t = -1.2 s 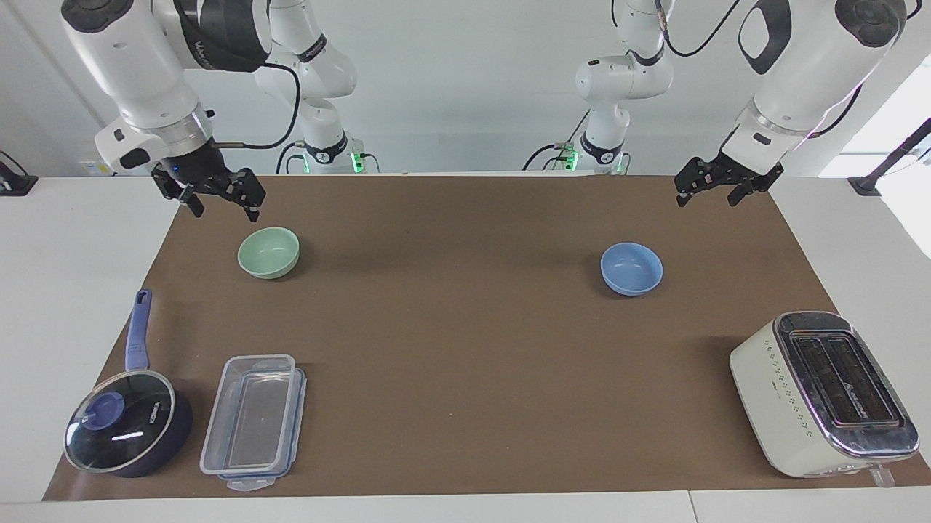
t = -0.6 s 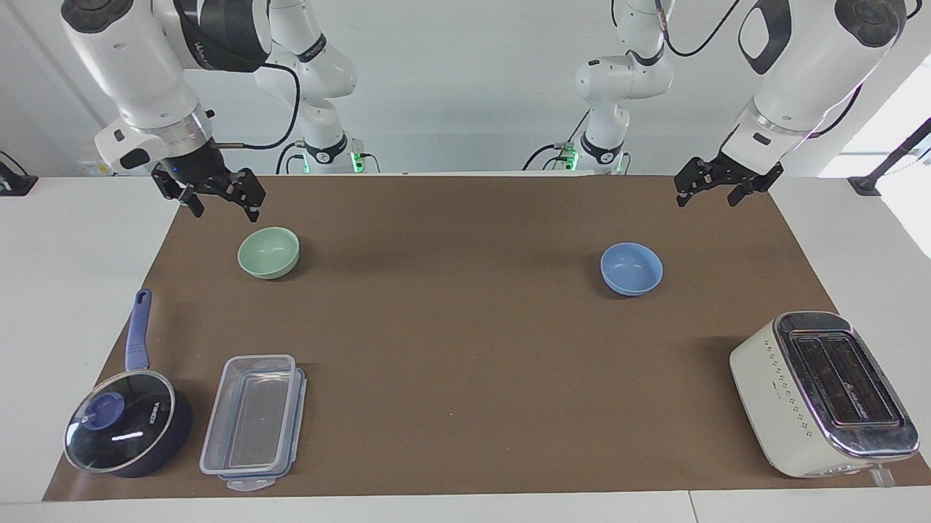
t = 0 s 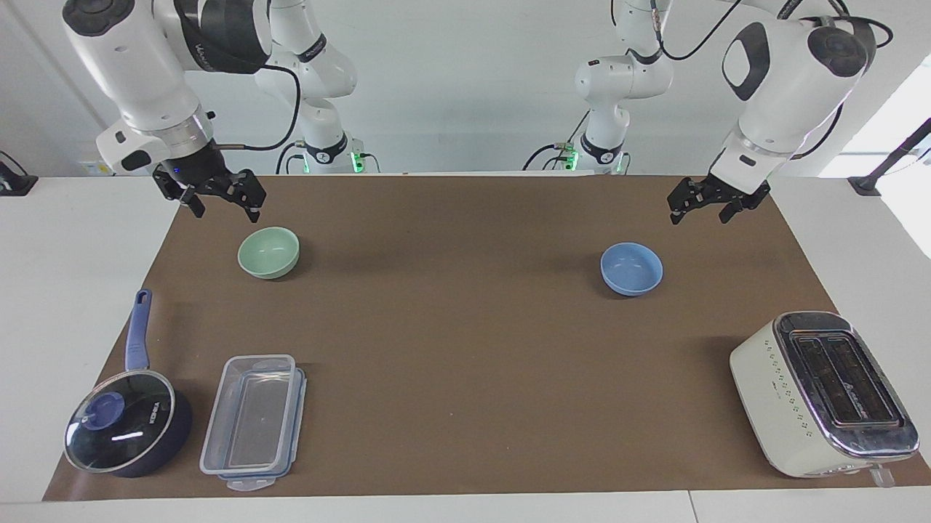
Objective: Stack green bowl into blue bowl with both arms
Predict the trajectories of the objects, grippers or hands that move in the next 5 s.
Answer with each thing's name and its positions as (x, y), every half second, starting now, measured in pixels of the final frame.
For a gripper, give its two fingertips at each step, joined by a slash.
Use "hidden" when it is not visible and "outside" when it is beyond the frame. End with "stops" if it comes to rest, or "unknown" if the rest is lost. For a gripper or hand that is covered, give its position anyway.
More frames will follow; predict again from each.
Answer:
green bowl: (269, 253) (269, 253) (269, 253) (269, 253) (269, 253) (269, 253) (269, 253) (268, 252) (320, 252) (388, 251) (441, 250)
blue bowl: (631, 269) (631, 269) (631, 269) (630, 267) (576, 266) (481, 259) (445, 259) (451, 265) stops
robot's left gripper: (678, 221)/(723, 219) (653, 261)/(691, 260) (644, 267)/(675, 268) (654, 268)/(658, 268) (637, 267)/(638, 267) (489, 256)/(491, 255) (471, 263)/(473, 263) (474, 265)/(481, 265) (530, 267)/(569, 264) (647, 236)/(691, 234) (672, 199)/(719, 197)
robot's right gripper: (203, 214)/(254, 219) (204, 215)/(255, 219) (187, 230)/(234, 234) (208, 241)/(249, 244) (228, 247)/(266, 250) (221, 252)/(257, 253) (244, 257)/(249, 257) (240, 254)/(243, 254) (269, 257)/(271, 257) (364, 255)/(366, 255) (419, 257)/(421, 257)

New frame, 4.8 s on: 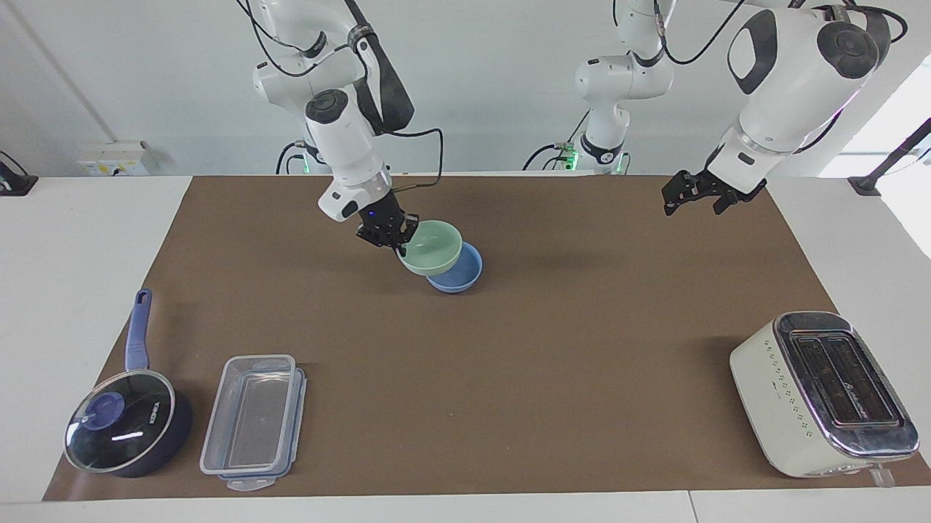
green bowl: (431, 248) (453, 253) (454, 254) stops
robot's left gripper: (671, 213)/(716, 211) (675, 198)/(722, 198) (679, 201)/(726, 201) (678, 201)/(726, 201) (677, 201)/(725, 201) (675, 201)/(723, 201) (674, 197)/(722, 198) (676, 197)/(724, 197) stops
robot's right gripper: (399, 255)/(401, 255) (425, 260)/(427, 260) (424, 262)/(426, 262) (423, 262)/(425, 262) (419, 263)/(431, 261) (387, 259)/(425, 254) (312, 257)/(353, 257) (264, 254)/(307, 259) (230, 250)/(276, 255) (220, 236)/(268, 241) (220, 226)/(270, 229)

